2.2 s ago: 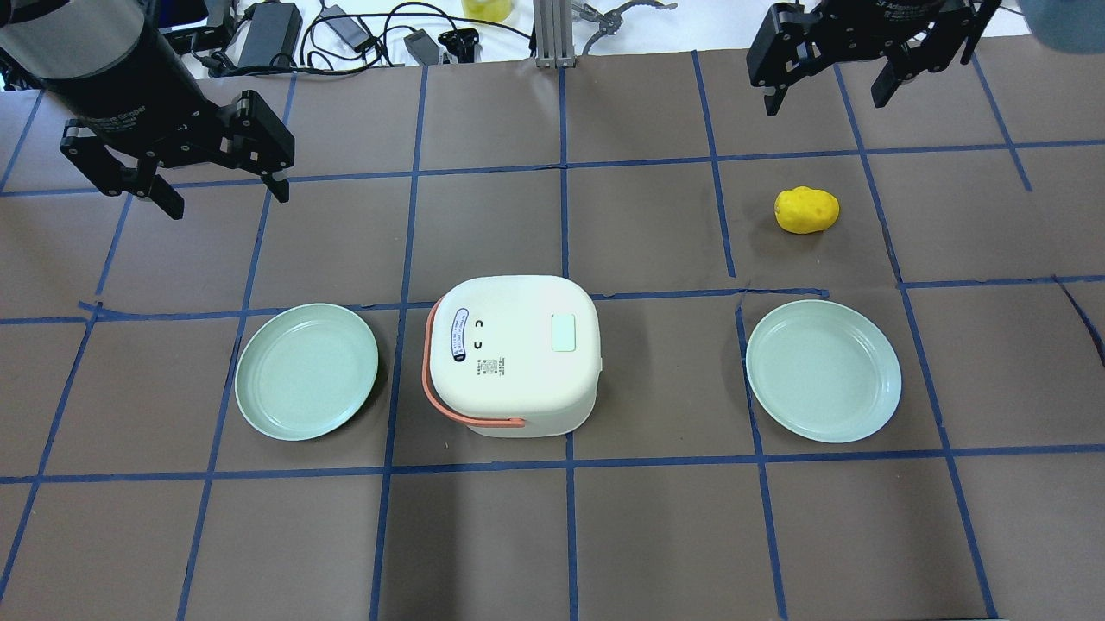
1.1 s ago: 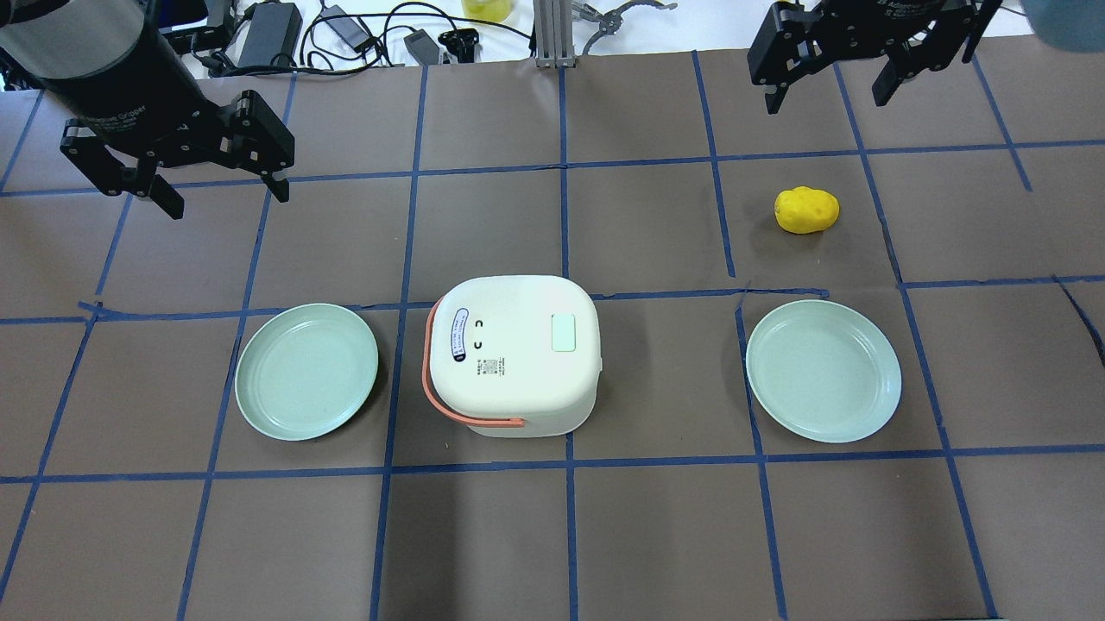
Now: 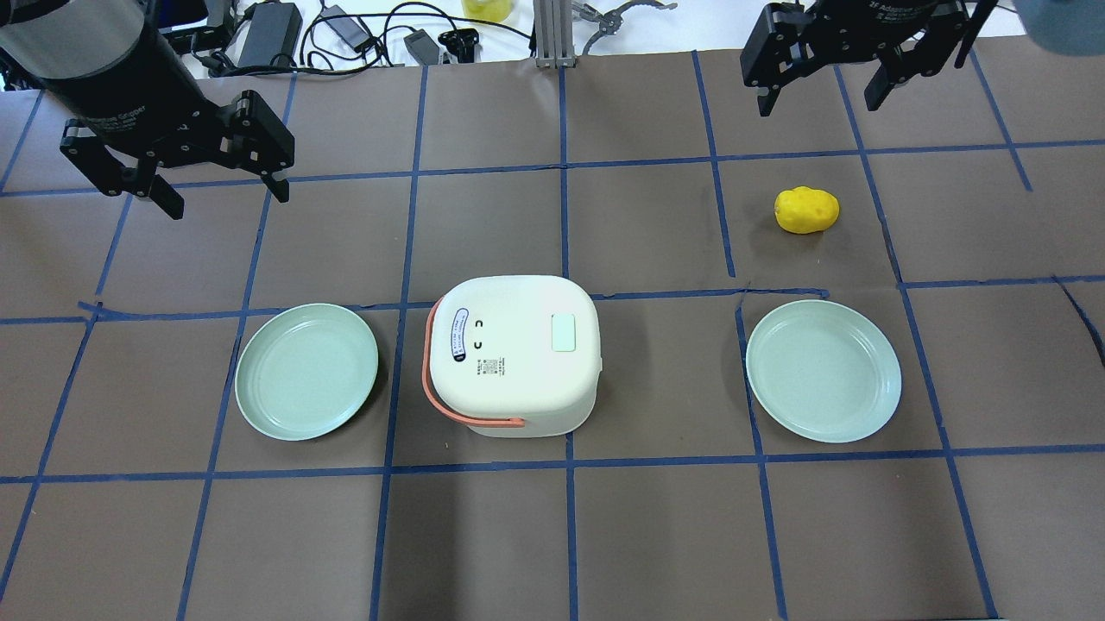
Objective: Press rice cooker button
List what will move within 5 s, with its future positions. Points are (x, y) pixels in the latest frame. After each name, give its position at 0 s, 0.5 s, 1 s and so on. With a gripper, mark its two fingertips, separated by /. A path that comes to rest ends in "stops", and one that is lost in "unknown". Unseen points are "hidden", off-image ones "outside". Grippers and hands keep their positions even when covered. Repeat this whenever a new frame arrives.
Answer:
robot's right gripper: (767, 107)/(866, 102) (741, 115)/(839, 113) (724, 114)/(821, 115) (663, 161)/(745, 166) (597, 245)/(661, 251) (590, 289)/(628, 293) (567, 304)/(599, 307) (565, 309)/(581, 310) (566, 320)/(577, 321) (562, 328)/(571, 329) (566, 331)/(566, 331)

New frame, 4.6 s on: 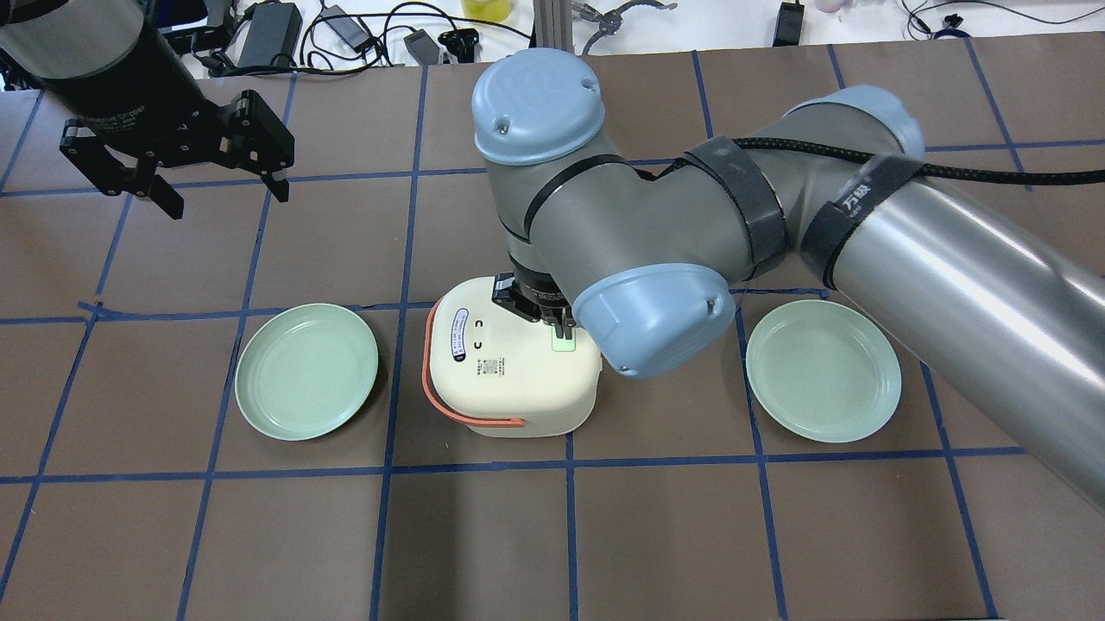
white rice cooker lid: (514, 347) (514, 347) (514, 347) (514, 346) (514, 345) (510, 340) (492, 330) (416, 307) stops
robot's right gripper: (563, 329)/(570, 330) (566, 332)/(567, 332) (569, 341)/(569, 341) (568, 341)/(569, 341) (568, 341)/(569, 341) (567, 336)/(568, 336) (566, 285)/(568, 285) (631, 194)/(692, 191) (710, 139)/(803, 129) (761, 119)/(855, 103) (775, 110)/(869, 94)

